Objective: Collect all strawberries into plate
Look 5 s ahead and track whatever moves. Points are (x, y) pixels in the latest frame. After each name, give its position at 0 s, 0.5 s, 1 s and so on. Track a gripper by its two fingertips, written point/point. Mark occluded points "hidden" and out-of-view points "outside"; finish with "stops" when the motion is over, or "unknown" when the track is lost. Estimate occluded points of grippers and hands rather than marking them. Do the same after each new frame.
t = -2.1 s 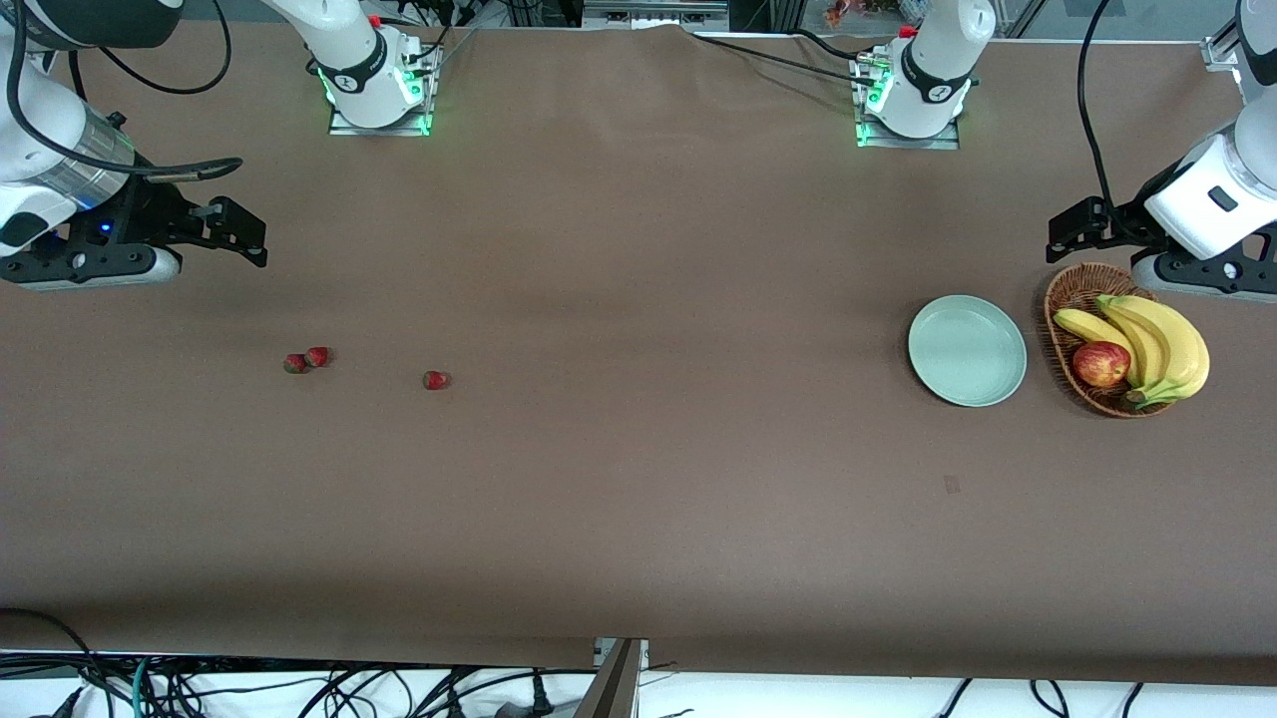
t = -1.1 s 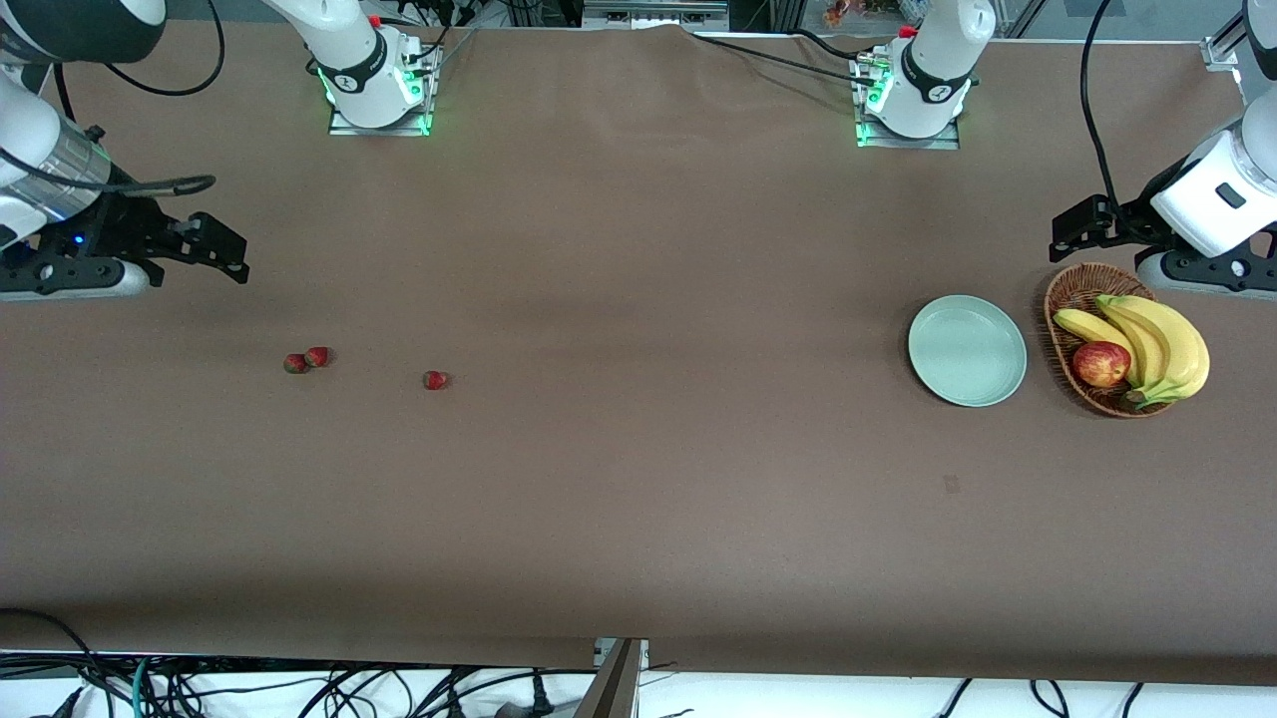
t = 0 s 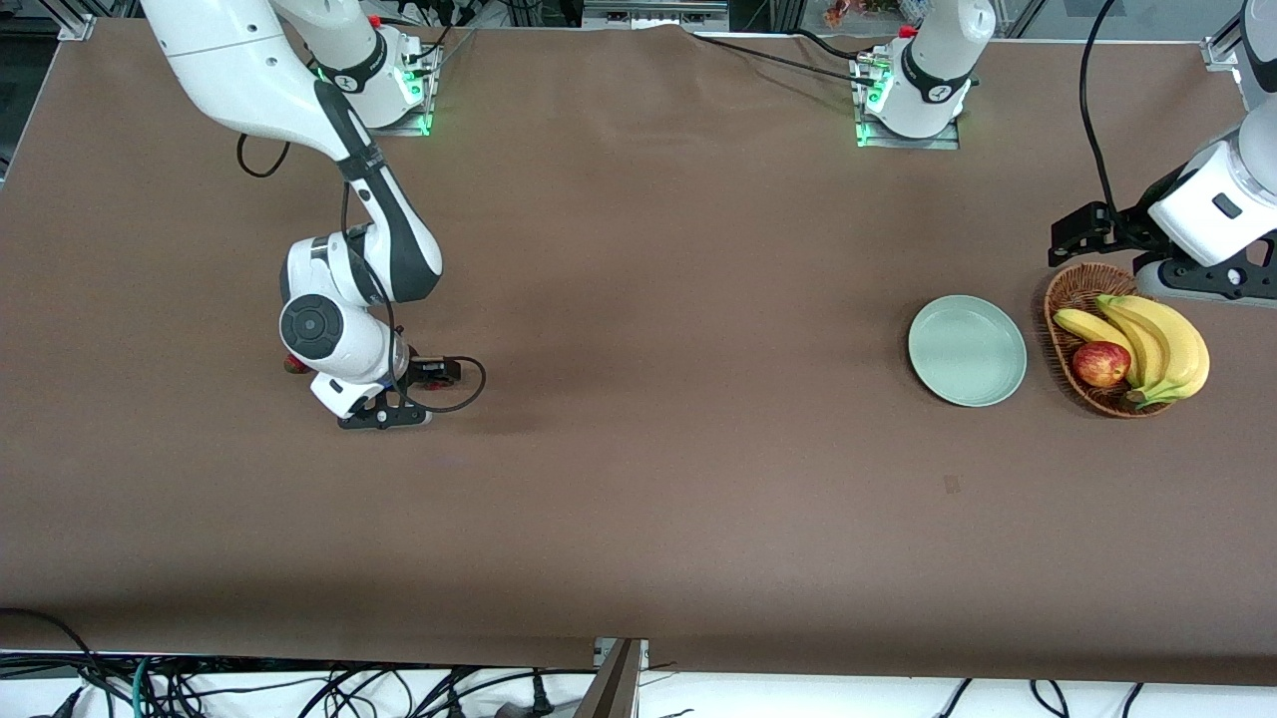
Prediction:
small dark red strawberry: (435, 379) (435, 379) (436, 379) (481, 388) (618, 378) (757, 343) (804, 378) (818, 406) (818, 407) (818, 407) hidden
robot's left gripper: (1052, 258)/(1130, 267) (1053, 259)/(1130, 267) (1053, 260)/(1131, 268) (1053, 260)/(1131, 268) (1053, 260)/(1131, 269) (1053, 260)/(1131, 269) (1053, 261)/(1131, 269) (1052, 269)/(1128, 276) (977, 318)/(1043, 323) (847, 374)/(906, 371) (813, 415)/(866, 410)
robot's right gripper: (394, 384)/(445, 380) (410, 378)/(447, 377) (420, 379)/(439, 378) (467, 383)/(486, 384) (609, 372)/(628, 377) (767, 342)/(783, 348) (782, 331)/(813, 343) (677, 364)/(728, 376) (490, 380)/(548, 380) (307, 350)/(365, 349) (277, 325)/(327, 336)

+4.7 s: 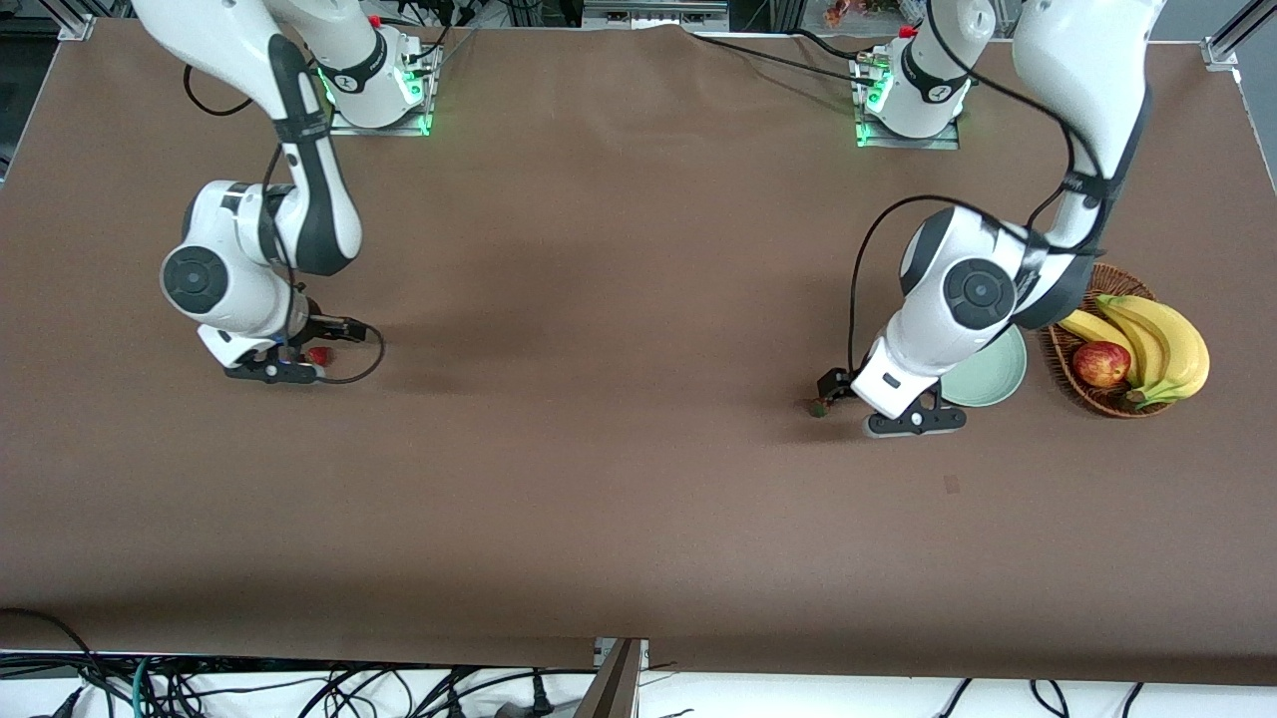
small dark red strawberry: (818, 407) hidden hidden hidden hidden hidden (995, 357) (974, 355) stops
small red strawberry: (317, 357) (317, 357) (317, 357) (317, 357) (317, 357) (317, 357) (325, 372) (396, 397) (538, 401) (669, 379) hidden
robot's left gripper: (830, 398)/(886, 394) (803, 419)/(855, 413) (799, 415)/(847, 408) (810, 407)/(830, 404) (835, 405)/(852, 403) (971, 368)/(990, 370) (984, 353)/(1002, 355) (988, 354)/(1031, 361) (1035, 347)/(1096, 356) (1048, 341)/(1111, 352) (1046, 341)/(1109, 351)
robot's right gripper: (298, 333)/(352, 338) (281, 329)/(329, 342) (297, 339)/(340, 350) (300, 349)/(333, 356) (305, 351)/(330, 356) (310, 352)/(326, 355) (318, 366)/(334, 368) (391, 392)/(408, 393) (530, 397)/(547, 400) (668, 379)/(684, 383) (732, 331)/(757, 337)

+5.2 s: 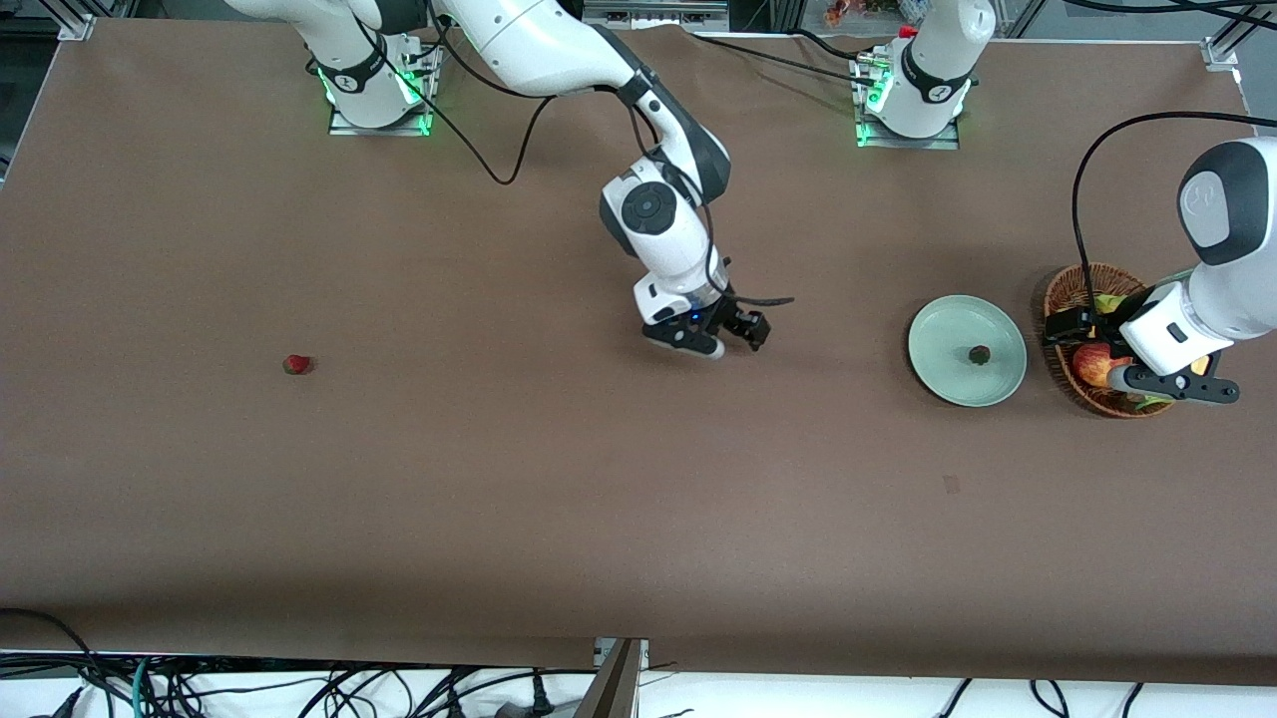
small red strawberry: hidden (760, 303) (760, 303) (760, 303) (760, 303) hidden hidden hidden hidden hidden (962, 391)
robot's left gripper: (1046, 340)/(1109, 351) (1003, 340)/(1063, 349) (863, 332)/(920, 333) (764, 299)/(817, 296) (745, 311)/(793, 304) (746, 313)/(783, 307) (754, 312)/(773, 308) (777, 329)/(797, 324) (937, 347)/(960, 345) (978, 359)/(1000, 359) (962, 367)/(1004, 369)
robot's right gripper: (718, 336)/(754, 346) (608, 361)/(663, 372) (416, 383)/(475, 381) (261, 360)/(316, 353) (272, 368)/(319, 359) (282, 371)/(311, 364) (288, 371)/(307, 367) (309, 394)/(328, 388) (424, 419)/(444, 416) (594, 400)/(614, 402) (718, 355)/(736, 359)

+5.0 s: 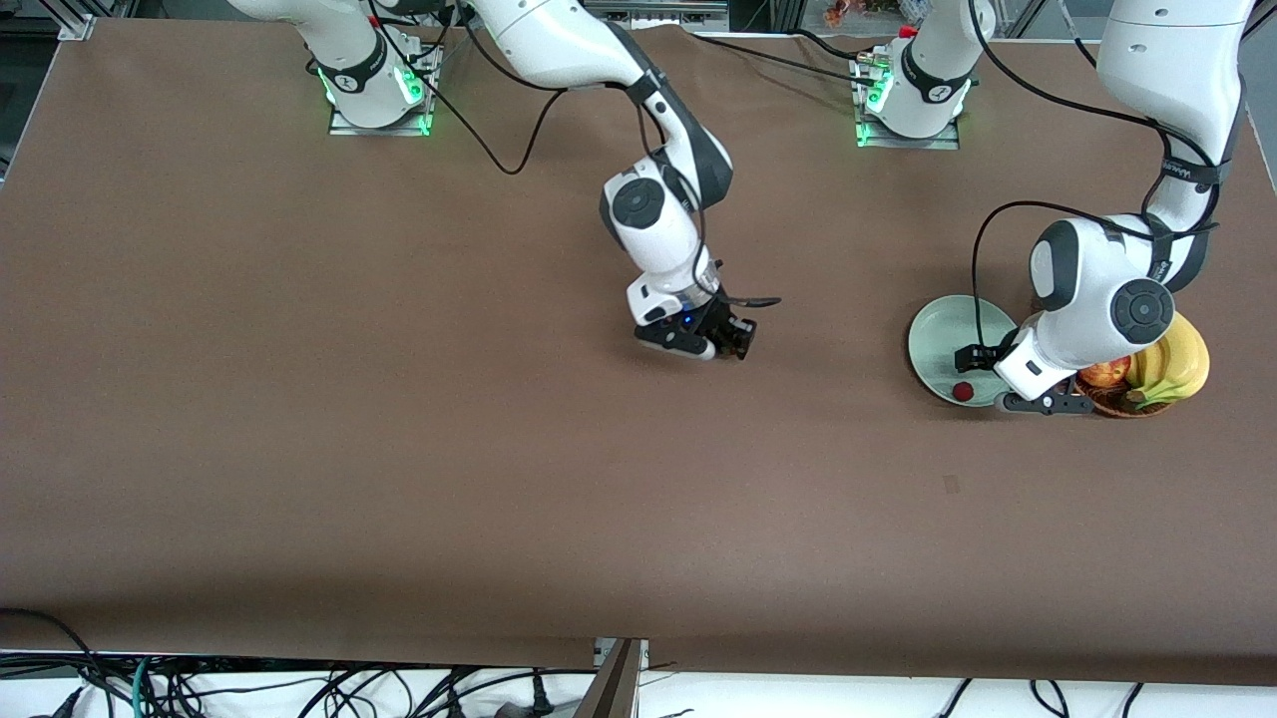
small red strawberry: (962, 391) (939, 367) (930, 362) stops
robot's left gripper: (961, 367)/(1006, 369) (985, 367)/(1042, 370) (928, 356)/(986, 357) (777, 315)/(832, 306) (721, 312)/(770, 297) (702, 307)/(750, 294) (701, 309)/(748, 296) (712, 312)/(737, 305) (719, 323)/(735, 318) (797, 348)/(815, 343) (930, 360)/(949, 359)
robot's right gripper: (722, 352)/(740, 356) (695, 342)/(742, 358) (577, 356)/(634, 373) (483, 341)/(546, 355) (392, 329)/(460, 340) (246, 241)/(319, 249) (199, 220)/(275, 221) (179, 230)/(258, 231) (165, 239)/(247, 241) (175, 253)/(256, 254) (173, 253)/(254, 255)

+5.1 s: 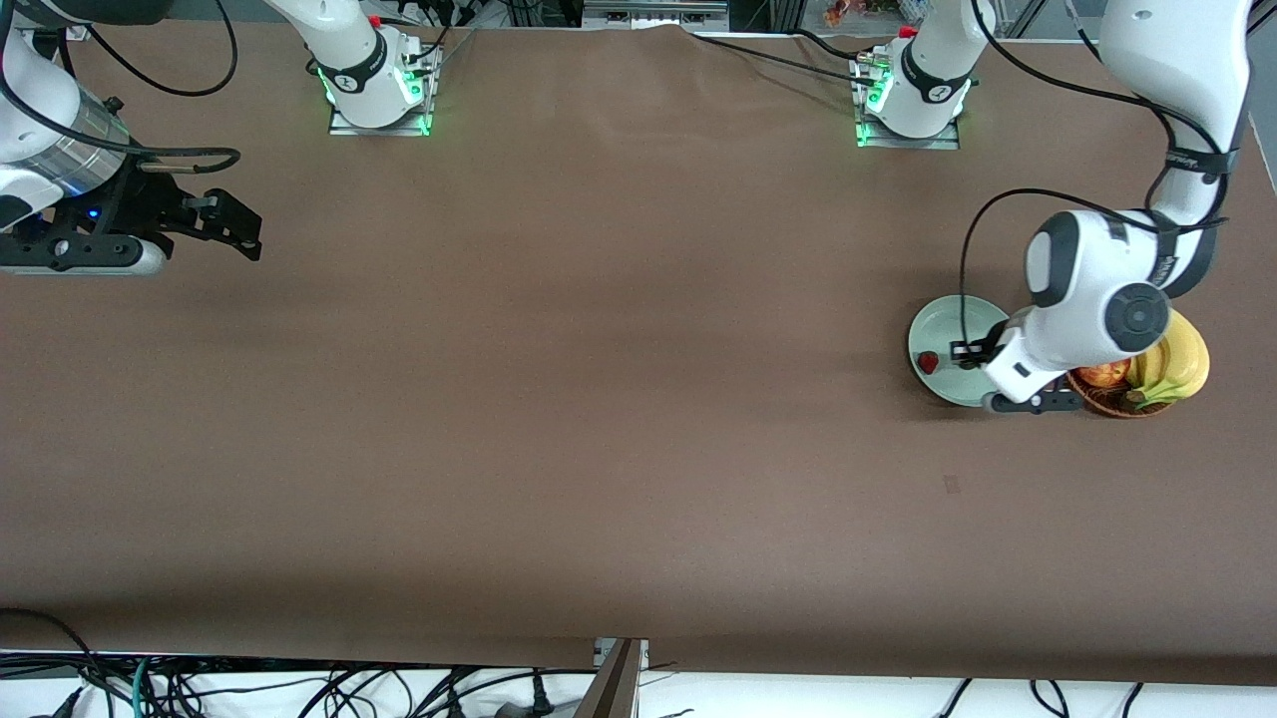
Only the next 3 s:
robot's left gripper: (954, 358)/(972, 357) (959, 357)/(980, 358) (975, 360)/(1028, 363) (1026, 296)/(1095, 304) (1037, 254)/(1112, 267) stops

